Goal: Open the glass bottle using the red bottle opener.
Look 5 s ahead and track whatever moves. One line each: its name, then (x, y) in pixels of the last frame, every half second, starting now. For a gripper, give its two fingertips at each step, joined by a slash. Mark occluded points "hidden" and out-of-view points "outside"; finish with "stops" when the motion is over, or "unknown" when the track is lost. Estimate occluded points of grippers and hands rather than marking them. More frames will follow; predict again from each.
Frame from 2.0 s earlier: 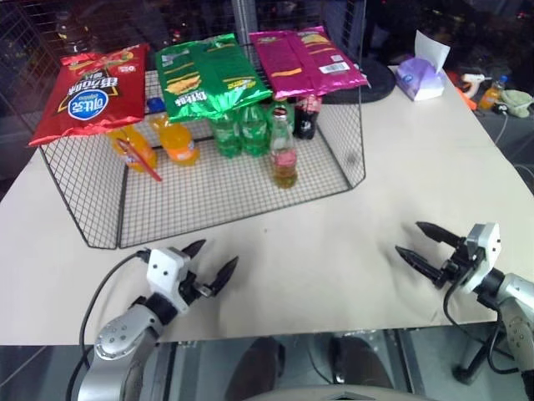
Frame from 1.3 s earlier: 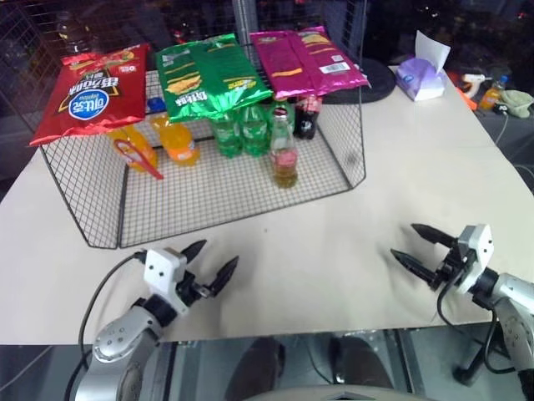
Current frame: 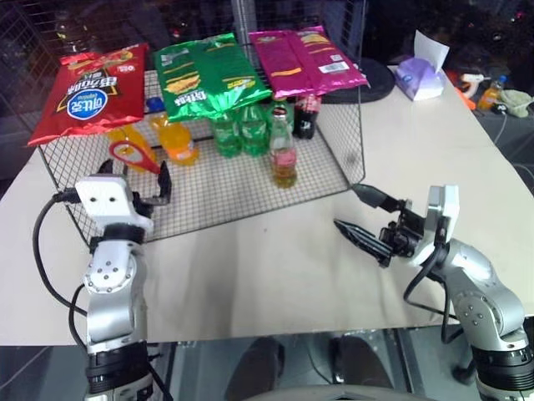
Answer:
red bottle opener: (133, 156) (133, 156) (133, 156) (133, 156) (134, 156) (134, 156) (135, 156) (133, 156) (130, 156) (120, 156) (123, 161)
left gripper: (111, 160)/(164, 161) (105, 148)/(159, 149) (101, 143)/(154, 145) (103, 142)/(154, 144) (106, 142)/(157, 145) (108, 142)/(159, 145) (113, 144)/(164, 146) (118, 143)/(169, 145) (124, 138)/(138, 139) (116, 135)/(124, 136) (118, 141)/(127, 141)
right gripper: (350, 185)/(334, 220) (350, 189)/(332, 223) (348, 190)/(330, 226) (347, 194)/(329, 229) (346, 196)/(328, 231) (344, 197)/(326, 231) (341, 205)/(328, 242) (339, 202)/(327, 249) (337, 205)/(325, 251) stops

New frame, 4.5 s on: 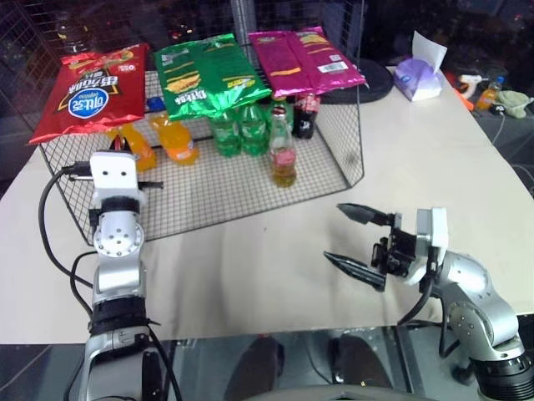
red bottle opener: (120, 156) (123, 161) (126, 166) (208, 183) (272, 194) (297, 195) (300, 198) (309, 195) (323, 190) (337, 184) (355, 178)
left gripper: (116, 135)/(124, 136) (118, 141)/(127, 141) (121, 146)/(129, 146) (220, 168)/(226, 171) (297, 185)/(302, 189) (323, 186)/(328, 190) (328, 188)/(333, 193) (320, 185)/(329, 192) (307, 179)/(323, 191) (295, 172)/(317, 190) (283, 162)/(307, 177)
right gripper: (336, 206)/(323, 252) (337, 207)/(322, 252) (337, 208)/(322, 251) (331, 210)/(315, 246) (314, 210)/(299, 240) (296, 213)/(283, 238) (292, 217)/(288, 226) (301, 213)/(299, 219) (317, 206)/(314, 212) (332, 200)/(330, 205) (348, 192)/(345, 197)

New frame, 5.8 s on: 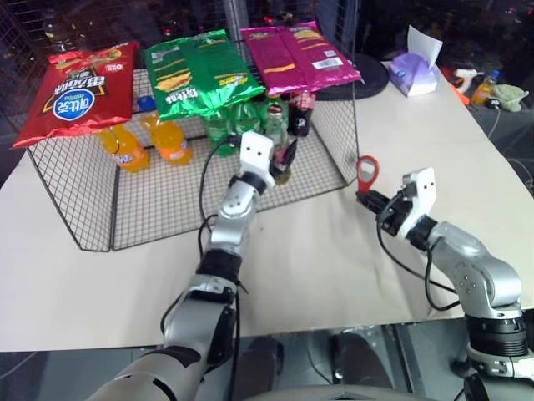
red bottle opener: (366, 177) (362, 169) (360, 168) (358, 171) (355, 173) (352, 174) (350, 174) (340, 171) (324, 168) (308, 165) (290, 167)
glass bottle: (278, 150) (273, 170) (272, 186) (275, 197) (276, 203) stops
red bottle cap: (275, 109) (269, 130) (269, 149) (273, 164) (273, 171) (270, 170) (271, 170) (272, 170) stops
left gripper: (267, 134)/(297, 140) (263, 154)/(295, 160) (264, 168)/(297, 180) (269, 176)/(303, 195) (267, 179)/(300, 206) (261, 175)/(292, 207) (262, 172)/(291, 205) (263, 172)/(290, 200) (266, 173)/(288, 194) (268, 174)/(285, 188) (269, 171)/(285, 184)
right gripper: (359, 190)/(356, 196) (354, 182)/(351, 189) (353, 181)/(350, 187) (351, 182)/(349, 189) (349, 184)/(347, 190) (346, 185)/(344, 192) (345, 184)/(342, 191) (337, 180)/(334, 187) (324, 173)/(321, 180) (311, 167)/(307, 174) (299, 163)/(297, 173)

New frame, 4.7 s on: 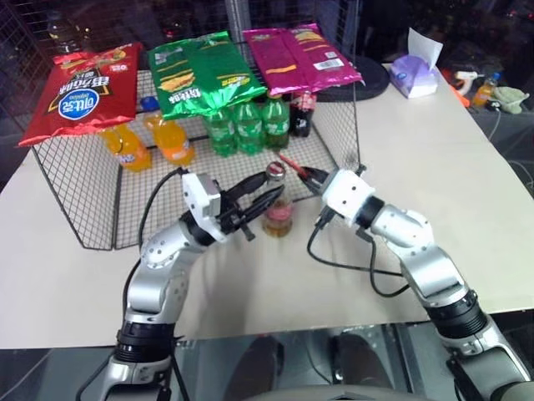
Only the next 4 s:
red bottle opener: (296, 167) (290, 165) (291, 159) (299, 145) (305, 141) (313, 147) (325, 153) (321, 227) (330, 233)
left gripper: (269, 173)/(285, 185) (269, 171)/(285, 183) (270, 170)/(286, 183) (272, 169)/(288, 182) (268, 171)/(287, 186) (259, 180)/(286, 204) (259, 185)/(287, 214) (244, 216)/(268, 245) (215, 239)/(243, 262)
right gripper: (301, 166)/(298, 174) (299, 159)/(298, 170) (303, 146)/(302, 160) (312, 128)/(312, 143) (318, 128)/(317, 142) (324, 137)/(322, 149) (335, 146)/(331, 156) (322, 237)/(319, 244) (385, 231)/(360, 251)

